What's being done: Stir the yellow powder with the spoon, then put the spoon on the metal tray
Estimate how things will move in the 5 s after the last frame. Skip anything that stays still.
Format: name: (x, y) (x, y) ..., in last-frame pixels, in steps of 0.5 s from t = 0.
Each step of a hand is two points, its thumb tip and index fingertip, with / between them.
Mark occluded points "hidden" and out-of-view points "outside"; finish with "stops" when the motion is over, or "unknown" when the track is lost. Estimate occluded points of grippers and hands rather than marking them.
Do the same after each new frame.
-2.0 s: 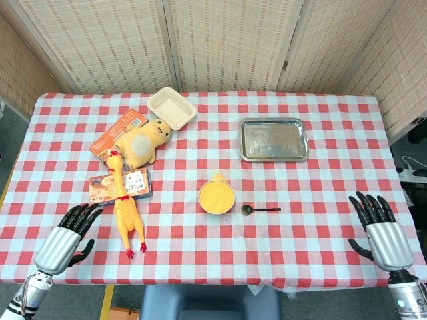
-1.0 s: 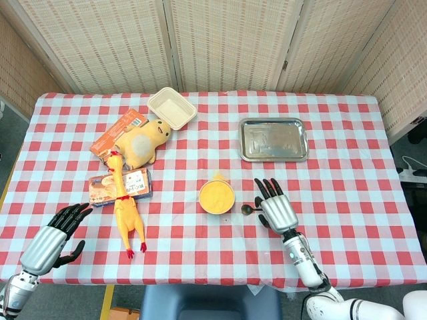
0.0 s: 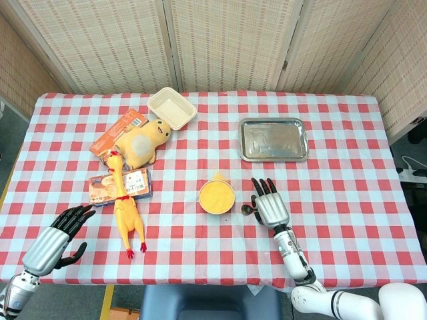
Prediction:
small dark spoon: (260, 209) (260, 210) (261, 211) (260, 211) (257, 201) (230, 195) (224, 194) (223, 192) stops
right robot hand: (256, 212)/(254, 205) (256, 212)/(255, 207) (256, 213)/(255, 208) (256, 213)/(255, 208) (254, 203)/(252, 198) (227, 196)/(225, 191) (220, 195)/(218, 191) (230, 189)/(229, 184) (242, 184)/(242, 179) (241, 183)/(240, 179) (238, 185)/(237, 181)

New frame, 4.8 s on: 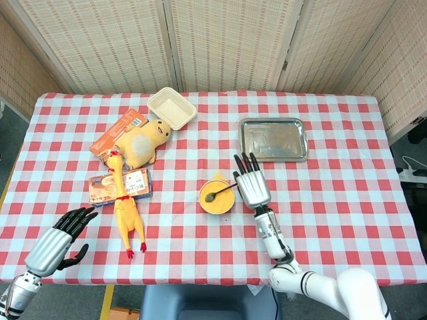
small dark spoon: (223, 191) (223, 191) (223, 190) (222, 189) (221, 188) (225, 188) (231, 186) (225, 185) (228, 192) (227, 184) (222, 187)
left robot hand: (87, 245)/(98, 213) (89, 247)/(100, 216) (89, 248)/(101, 217) (90, 249)/(102, 218) (91, 250)/(104, 219) (92, 251)/(106, 220) (94, 252)/(108, 221) (92, 249)/(105, 218) stops
right robot hand: (238, 185)/(237, 181) (239, 184)/(237, 180) (239, 184)/(238, 180) (239, 184)/(237, 180) (238, 184)/(237, 180) (242, 184)/(241, 180) (248, 182)/(246, 178) (239, 181)/(237, 177) (243, 189)/(241, 185) (242, 181)/(241, 177) (233, 183)/(232, 179)

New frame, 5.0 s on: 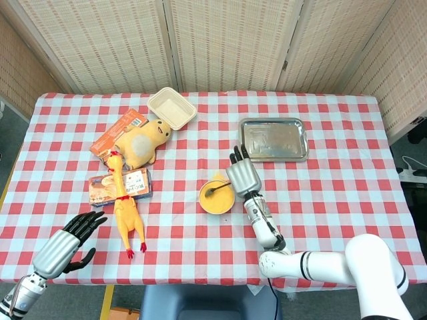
small dark spoon: (222, 187) (232, 191) (228, 191) (240, 197) (228, 189) (226, 189) (232, 195) (230, 196) (223, 192) (221, 188) (220, 188)
right robot hand: (233, 183)/(232, 179) (244, 189)/(243, 185) (245, 186)/(244, 182) (254, 193)/(252, 189) (241, 185)/(239, 181) (239, 184)/(238, 180) (246, 190)/(245, 186) (241, 190)/(240, 186) (233, 186)/(231, 182) stops

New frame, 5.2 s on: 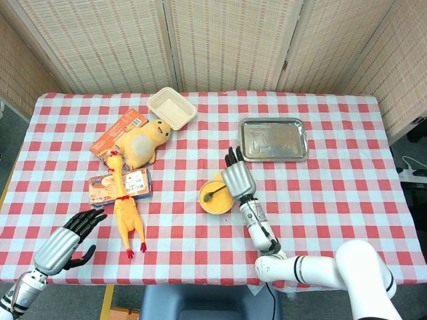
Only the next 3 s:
small dark spoon: (219, 190) (229, 196) (235, 184) (252, 161) (267, 148) (266, 149) (267, 145)
right robot hand: (230, 185)/(228, 181) (238, 191)/(237, 187) (248, 180)/(247, 176) (269, 161)/(269, 157) (284, 150)/(284, 146) (283, 153)/(285, 142) (279, 149)/(278, 117)

